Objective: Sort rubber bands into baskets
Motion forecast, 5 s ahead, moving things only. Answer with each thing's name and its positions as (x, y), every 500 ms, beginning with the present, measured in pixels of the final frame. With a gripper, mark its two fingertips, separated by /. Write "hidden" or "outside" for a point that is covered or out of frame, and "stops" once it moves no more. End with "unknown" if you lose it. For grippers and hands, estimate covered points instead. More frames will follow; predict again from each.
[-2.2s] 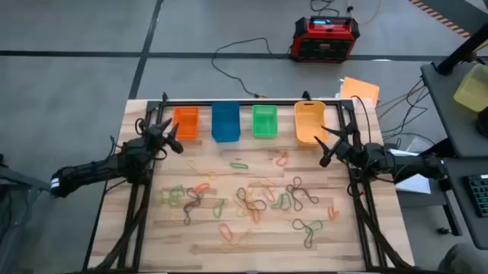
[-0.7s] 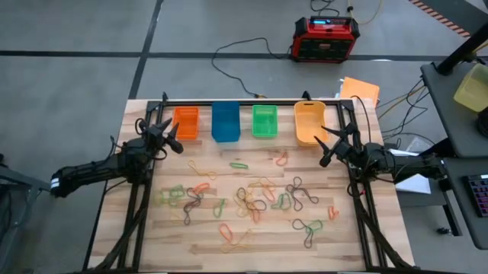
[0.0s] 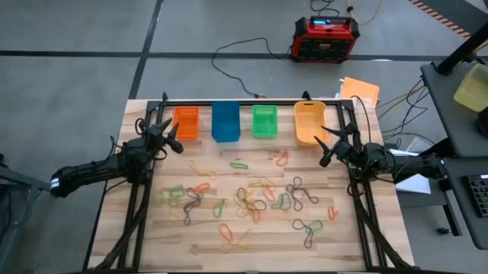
robot's left gripper: (173, 120)/(179, 123) (173, 120)/(179, 123) (173, 120)/(179, 123) (189, 139)/(188, 144) (200, 145)/(201, 152) (194, 151)/(198, 156) (209, 148)/(212, 155) (238, 159)/(237, 166) (238, 164)/(238, 170) stops
robot's right gripper: (311, 139)/(317, 130) (311, 139)/(317, 130) (311, 139)/(317, 130) (310, 142)/(314, 134) (302, 147)/(305, 139) (300, 151)/(304, 144) stops

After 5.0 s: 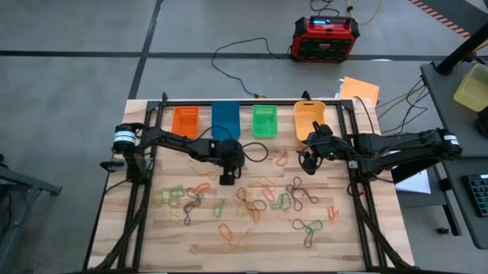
robot's left gripper: (238, 166)/(238, 166) (241, 154)/(241, 154) (223, 138)/(223, 138) (211, 124)/(211, 124) (189, 115)/(189, 115) (180, 125)/(180, 125) (180, 120)/(183, 122) (201, 127)/(203, 130) (217, 151)/(217, 156) (221, 152)/(222, 156) (221, 151)/(222, 156)
robot's right gripper: (297, 151)/(301, 143) (286, 154)/(289, 145) (286, 159)/(288, 150) (286, 159)/(288, 150) (286, 158)/(288, 149) (286, 158)/(288, 149) (286, 158)/(288, 149) (286, 158)/(288, 149) (285, 155)/(288, 147) (285, 158)/(287, 149) (283, 168)/(284, 159)

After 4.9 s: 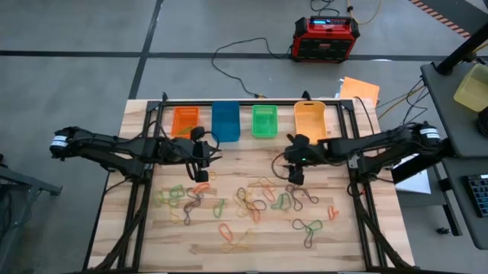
thin red rubber band: (282, 159) hidden hidden hidden hidden hidden hidden hidden (261, 123) stops
robot's left gripper: (221, 151)/(222, 156) (221, 151)/(222, 156) (221, 150)/(221, 155) (221, 149)/(221, 153) (225, 148)/(226, 153) (232, 143)/(233, 148) (228, 143)/(229, 148) (227, 144)/(229, 148) (226, 151)/(227, 155) (220, 167)/(220, 171) (198, 175)/(199, 178)
robot's right gripper: (283, 166)/(285, 157) (282, 170)/(283, 161) (280, 169)/(281, 162) (280, 166)/(280, 166) (272, 152)/(272, 152) (261, 121)/(261, 121) (260, 117)/(260, 117) (260, 117)/(262, 116) (262, 124)/(265, 120) (270, 149)/(272, 143) (272, 151)/(274, 145)

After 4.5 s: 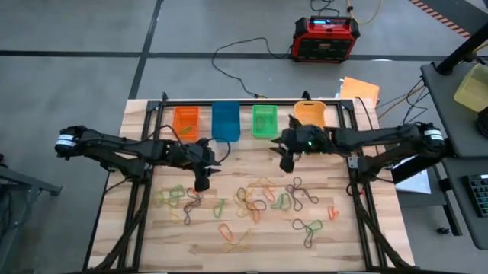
red rubber band: (201, 187) (201, 187) (201, 187) (201, 187) (202, 187) hidden hidden hidden hidden (231, 173) (233, 173)
robot's left gripper: (220, 167)/(220, 171) (198, 175)/(199, 178) (199, 180)/(200, 185) (201, 182)/(203, 189) (202, 184)/(204, 190) (203, 184)/(205, 190) (209, 183)/(209, 183) (225, 170)/(225, 170) (231, 173)/(231, 173) (236, 171)/(236, 171) (237, 172)/(237, 172)
robot's right gripper: (270, 149)/(272, 143) (272, 151)/(274, 145) (273, 152)/(275, 144) (274, 155)/(277, 146) (273, 154)/(276, 145) (273, 154)/(276, 145) (272, 157)/(274, 148) (249, 170)/(249, 160) (238, 174)/(237, 164) (237, 175)/(236, 168) (236, 170)/(236, 167)

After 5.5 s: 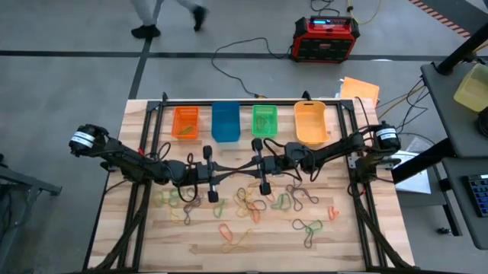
red rubber band: (233, 174) (246, 159) hidden hidden hidden hidden hidden hidden hidden hidden hidden
robot's left gripper: (237, 170)/(237, 171) (232, 158)/(236, 168) (230, 153)/(234, 162) (230, 149)/(234, 158) (231, 149)/(235, 157) (230, 161)/(232, 169) (204, 166)/(204, 174) (204, 166)/(204, 174) (204, 172)/(204, 177) (206, 173)/(206, 173) (208, 143)/(208, 143)
robot's right gripper: (236, 172)/(236, 172) (246, 150)/(246, 150) (302, 114)/(302, 114) (312, 114)/(313, 114) (308, 116)/(313, 114) (295, 122)/(300, 119) (284, 128)/(289, 123) (282, 127)/(287, 122) stops

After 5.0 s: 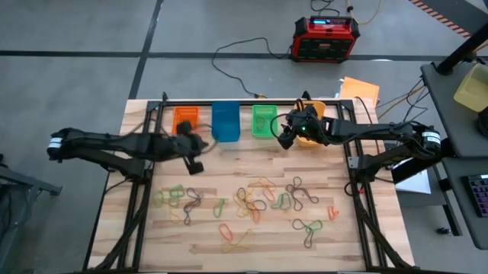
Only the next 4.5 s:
yellow rubber band: hidden hidden (223, 109) (224, 111) (226, 115) (227, 115) (231, 118) (229, 121) (227, 125) (226, 127)
robot's left gripper: (208, 143)/(208, 143) (203, 115)/(203, 115) (219, 109)/(219, 109) (221, 114)/(221, 114) (224, 119)/(224, 119) (222, 117)/(222, 117) (228, 119)/(228, 119) (229, 118)/(231, 121) (227, 105)/(230, 111) (217, 99)/(220, 105)
robot's right gripper: (281, 125)/(286, 120) (281, 116)/(285, 111) (287, 111)/(292, 106) (287, 111)/(292, 106) (287, 110)/(292, 106) (299, 108)/(304, 105) (306, 114)/(311, 111) (307, 126)/(312, 122) stops

